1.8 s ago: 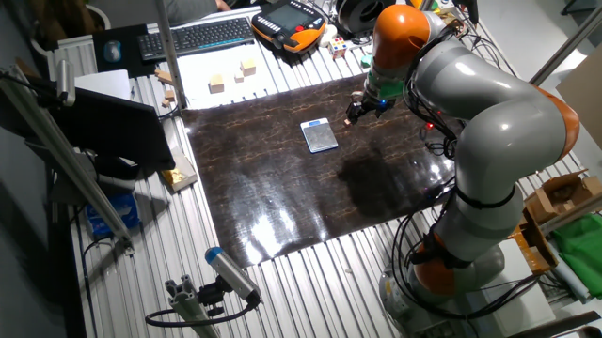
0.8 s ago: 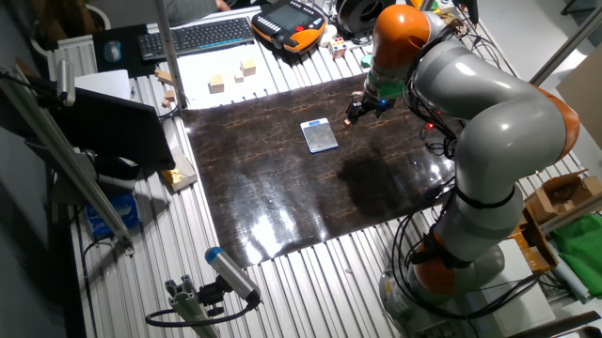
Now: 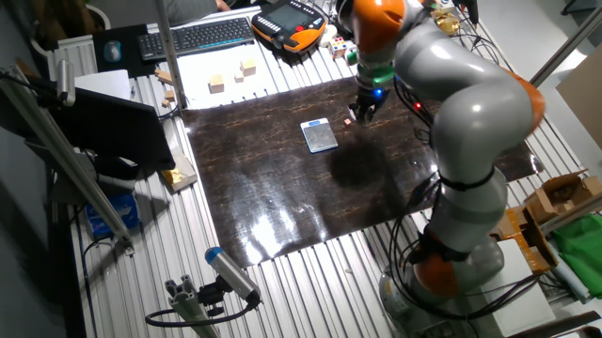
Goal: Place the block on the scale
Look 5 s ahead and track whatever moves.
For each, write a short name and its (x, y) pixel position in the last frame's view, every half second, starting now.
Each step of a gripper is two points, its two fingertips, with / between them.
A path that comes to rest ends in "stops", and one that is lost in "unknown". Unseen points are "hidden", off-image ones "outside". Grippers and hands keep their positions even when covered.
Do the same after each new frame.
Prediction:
gripper: (357, 123)/(371, 118) (362, 123)/(366, 121) (365, 122)/(365, 122) (365, 122)/(365, 122) (364, 122)/(364, 122) (364, 122)/(364, 122) (363, 121)/(364, 121) (348, 119)/(358, 115) (340, 117)/(351, 112) stops

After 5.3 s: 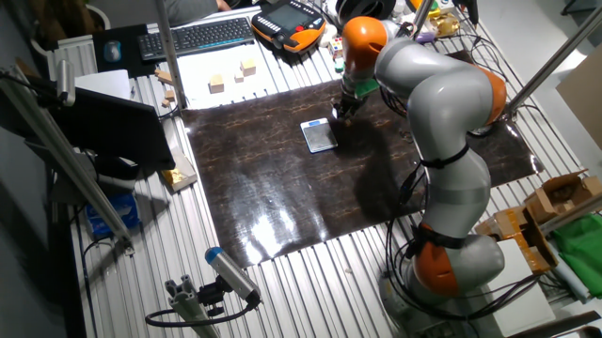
small wooden block: (347, 122) (347, 122) (347, 122) (347, 122) (344, 123) (336, 127) (328, 131) stops
gripper: (340, 119)/(351, 113) (340, 121)/(351, 116) (341, 123)/(351, 118) (342, 124)/(350, 120) (344, 124)/(348, 122) (336, 126)/(340, 124) (324, 130)/(329, 129) (322, 131)/(326, 131) (321, 133)/(326, 134) (319, 133)/(328, 133) (326, 129)/(333, 129)

